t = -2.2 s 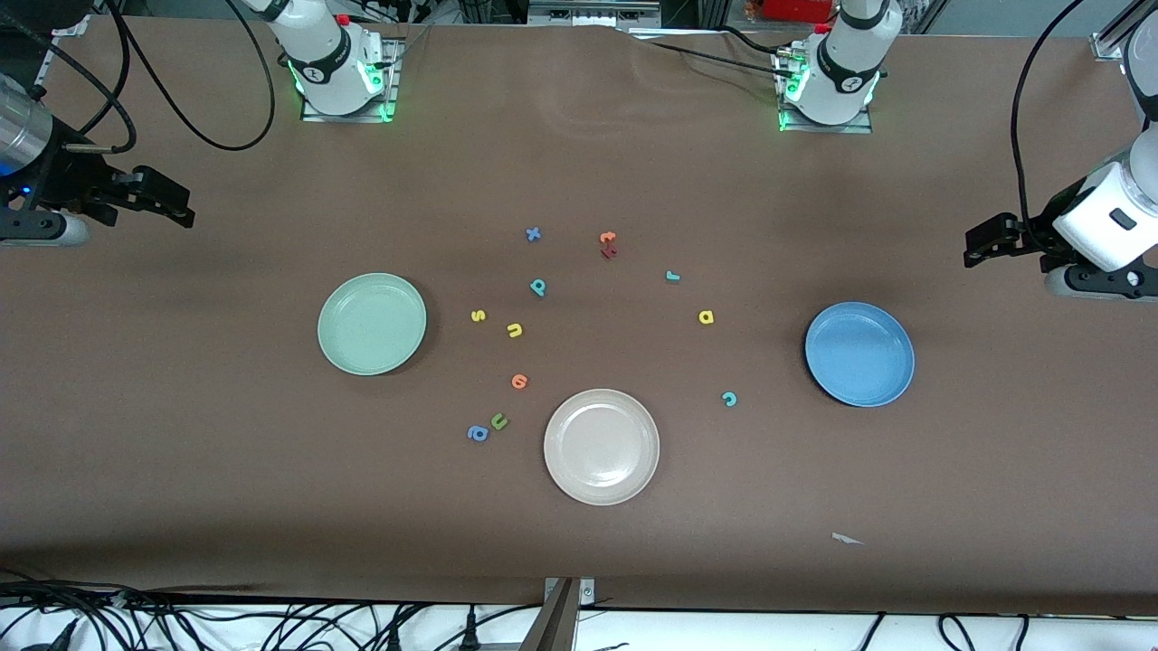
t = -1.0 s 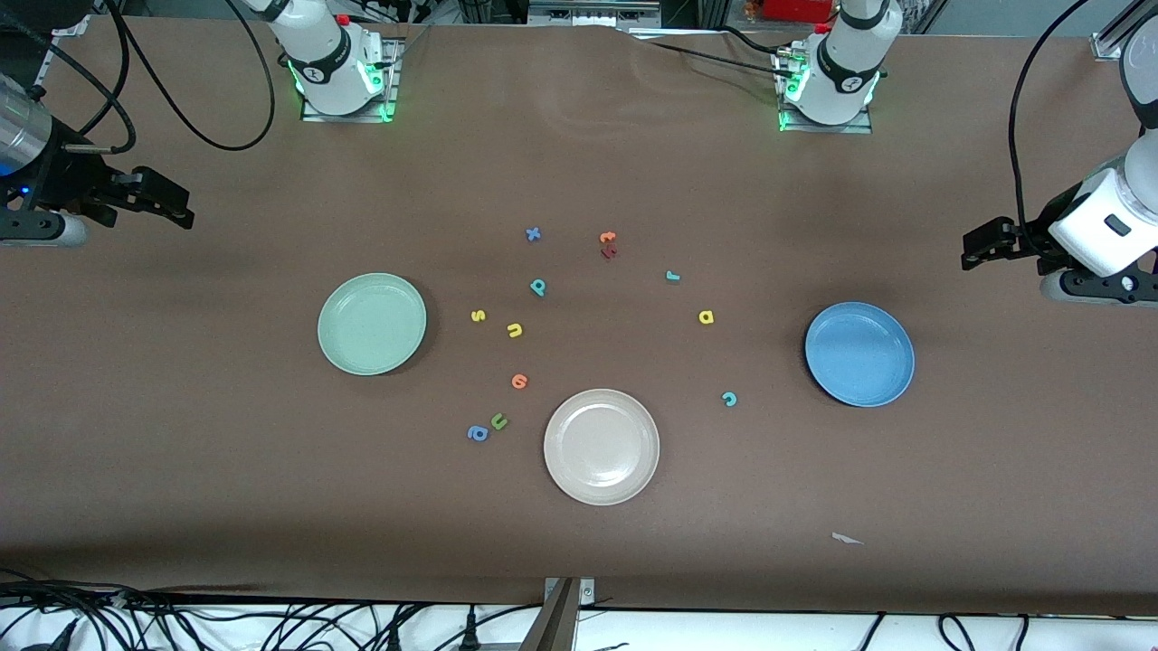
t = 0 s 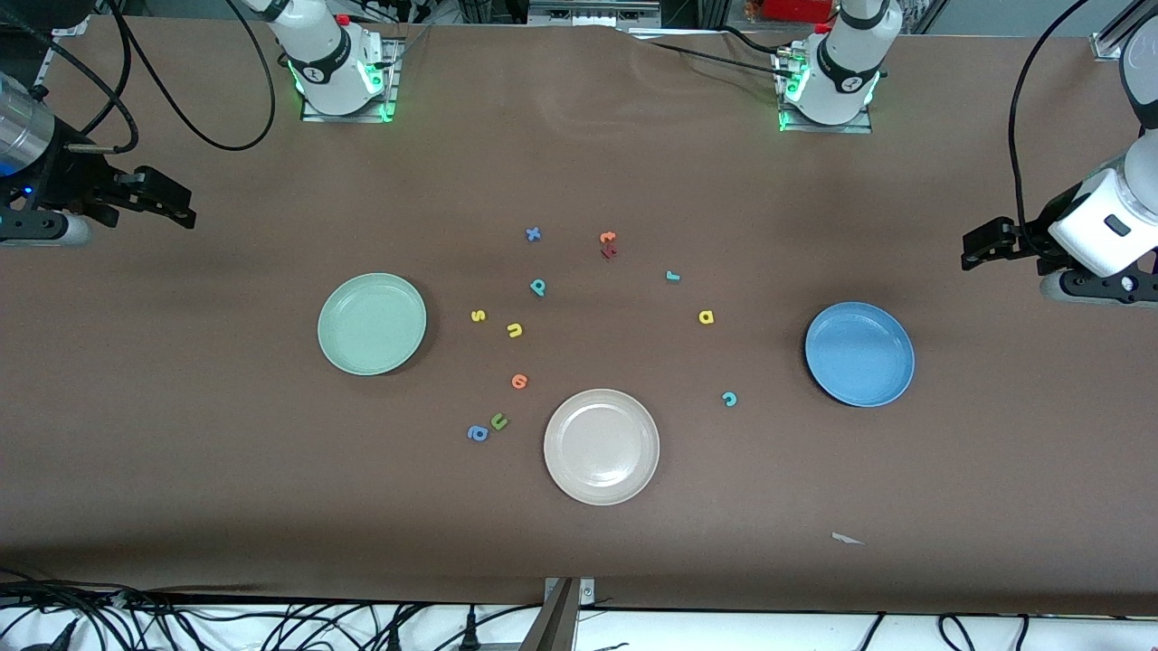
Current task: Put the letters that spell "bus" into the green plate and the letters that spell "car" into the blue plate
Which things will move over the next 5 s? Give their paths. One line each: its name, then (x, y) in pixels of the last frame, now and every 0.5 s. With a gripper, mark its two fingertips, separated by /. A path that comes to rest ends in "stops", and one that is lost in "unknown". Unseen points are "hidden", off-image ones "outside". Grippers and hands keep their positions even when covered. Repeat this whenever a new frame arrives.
robot's left gripper: (966, 263)/(1036, 267) (965, 263)/(1036, 268) (965, 263)/(1036, 268) (965, 263)/(1036, 268) (965, 263)/(1035, 268) (965, 263)/(1035, 268) (965, 263)/(1035, 268) (965, 264)/(1034, 268) (927, 281)/(992, 287) (823, 336)/(880, 336) (708, 380)/(756, 372)

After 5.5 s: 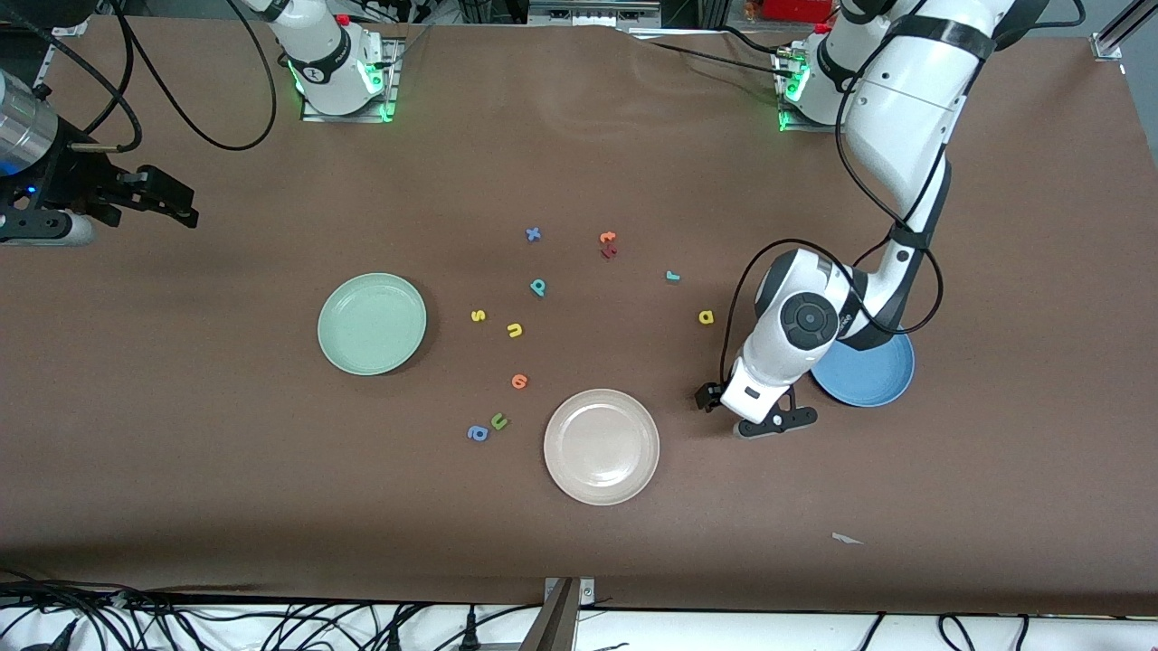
robot's right gripper: (122, 220)/(192, 221) (122, 220)/(192, 221) (122, 220)/(192, 221) (122, 220)/(192, 221) (121, 220)/(192, 221) (152, 222)/(220, 221) (324, 279)/(384, 283) (435, 297)/(483, 305) (455, 306)/(485, 311) (464, 313)/(488, 316) (465, 317)/(486, 320)

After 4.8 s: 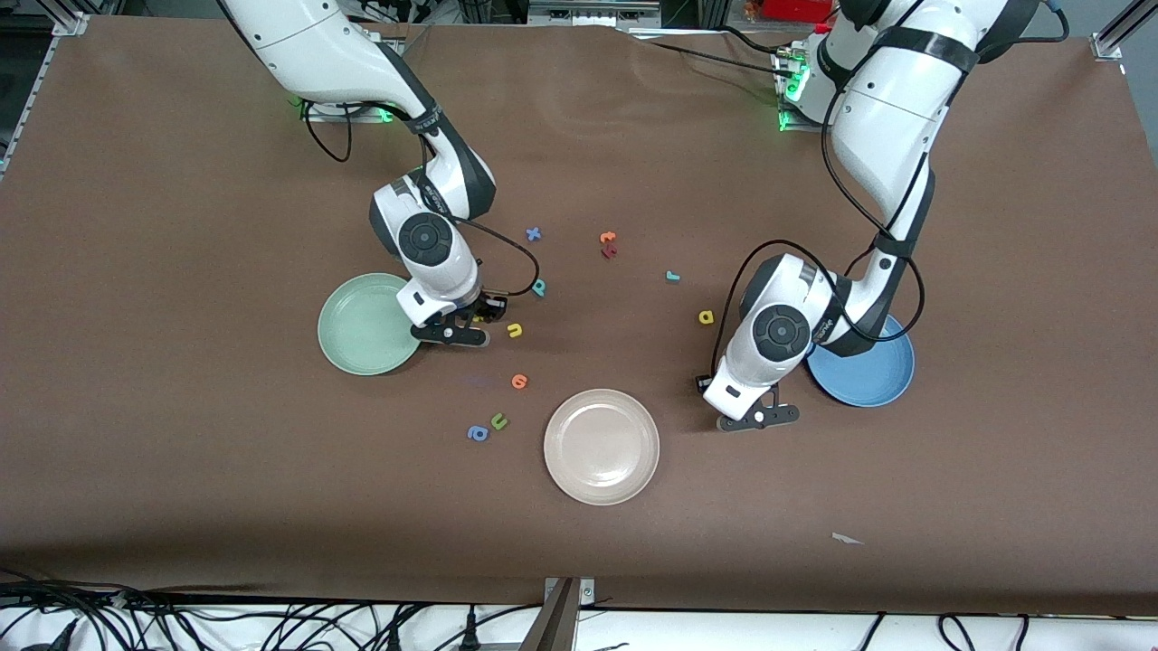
yellow letter s: (478, 315) hidden hidden hidden (389, 320) (389, 320) (389, 320) (389, 320) (389, 320) hidden hidden
teal letter c: hidden hidden hidden hidden hidden hidden hidden (894, 351) hidden hidden (876, 336)
robot's left gripper: (715, 391)/(734, 388) (714, 390)/(734, 387) (713, 388)/(731, 386) (714, 388)/(729, 386) (716, 385)/(730, 383) (738, 384)/(753, 383) (829, 388)/(845, 389) (865, 374)/(903, 381) (752, 344)/(803, 345) (688, 316)/(734, 312) (677, 307)/(719, 303)
robot's right gripper: (464, 316)/(486, 319) (467, 320)/(481, 321) (393, 330)/(408, 331) (370, 316)/(399, 317) (433, 299)/(477, 317) (487, 308)/(510, 337) (498, 315)/(518, 340) (505, 321)/(516, 335) (494, 320)/(503, 329) (418, 320)/(429, 327) (392, 313)/(420, 329)

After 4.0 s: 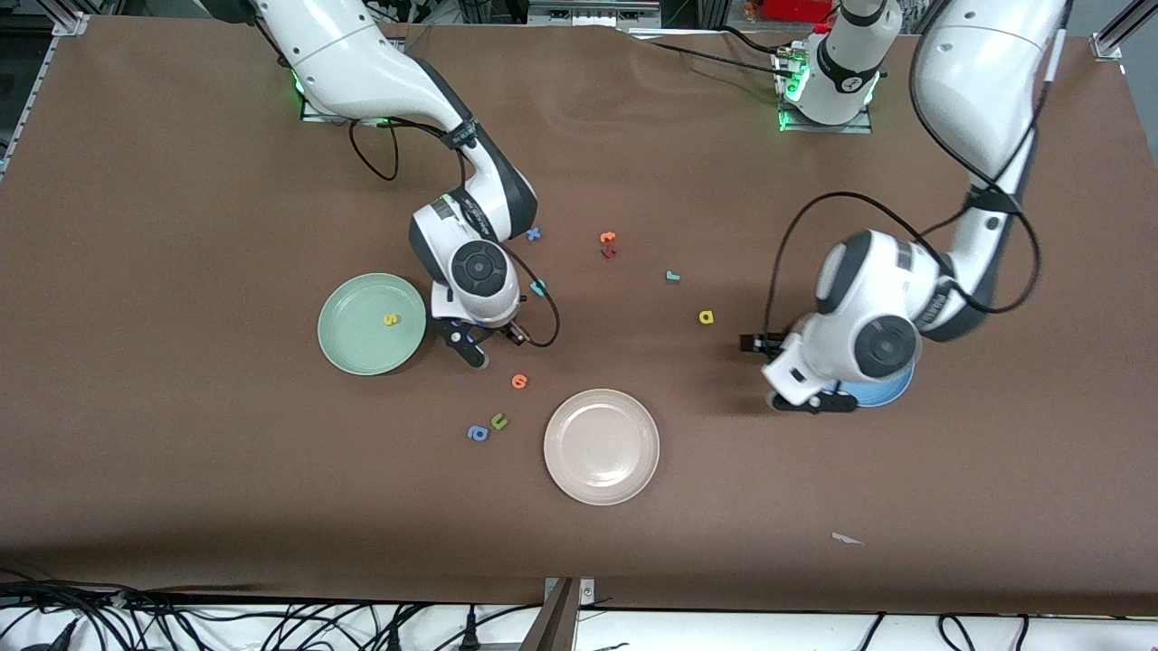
yellow letter a: (706, 316) hidden hidden hidden hidden hidden hidden hidden (849, 351) hidden (854, 353)
robot's left gripper: (750, 343)/(801, 345) (688, 316)/(733, 312) (677, 307)/(719, 303) (684, 311)/(718, 308) (686, 317)/(714, 314) (690, 319)/(712, 317) (696, 321)/(710, 320) (742, 334)/(756, 333) (841, 343)/(858, 346) (796, 341)/(845, 344) (699, 316)/(742, 305)
robot's right gripper: (492, 320)/(501, 329) (416, 320)/(428, 327) (392, 313)/(420, 329) (477, 286)/(509, 319) (531, 270)/(554, 300) (528, 277)/(545, 301) (535, 282)/(545, 297) (514, 288)/(525, 302) (406, 300)/(422, 310) (374, 293)/(415, 314) (354, 299)/(407, 315)

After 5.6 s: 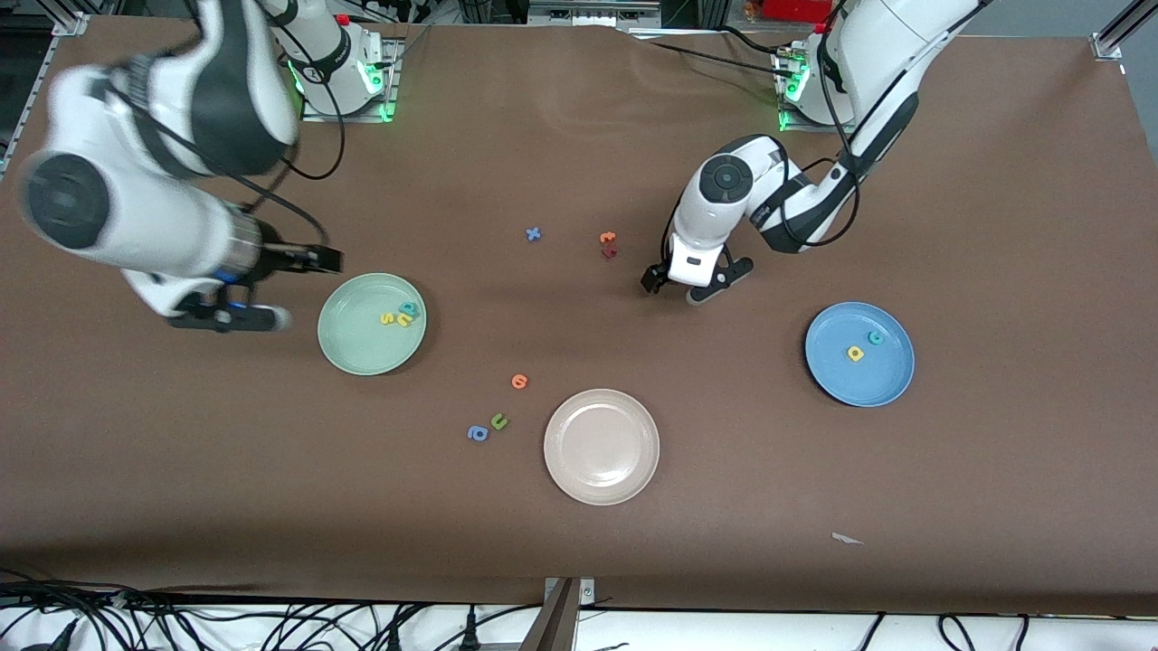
teal letter r: hidden (671, 277) hidden hidden hidden hidden hidden hidden (857, 381) stops
robot's left gripper: (654, 288)/(690, 267) (654, 286)/(686, 264) (657, 285)/(676, 272) (658, 284)/(672, 275) (662, 283)/(668, 279) (674, 301)/(681, 296) (720, 348)/(728, 344) (819, 366)/(829, 365) (856, 372)/(885, 373) (886, 362)/(943, 364) (931, 316)/(991, 321)
robot's right gripper: (269, 264)/(331, 267) (169, 255)/(238, 250) (124, 210)/(196, 208) (126, 216)/(197, 215) stops

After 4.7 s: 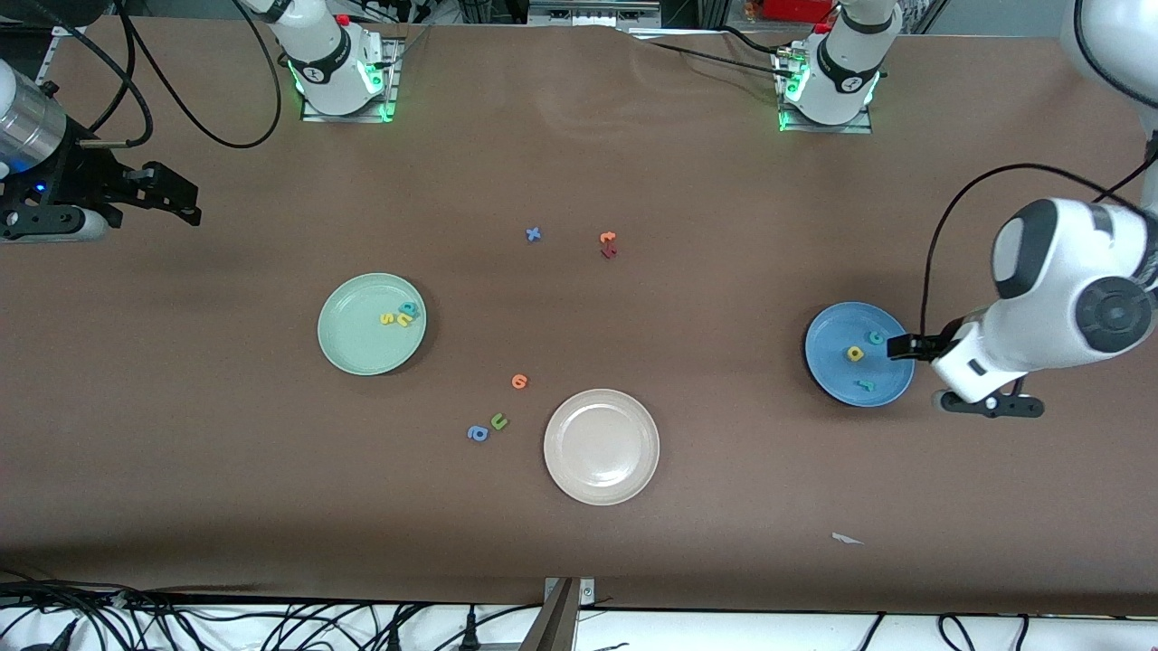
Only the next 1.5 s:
robot's left gripper: (896, 352)/(953, 356) (946, 291)/(1011, 297) (982, 252)/(1055, 257) (979, 253)/(1052, 258)

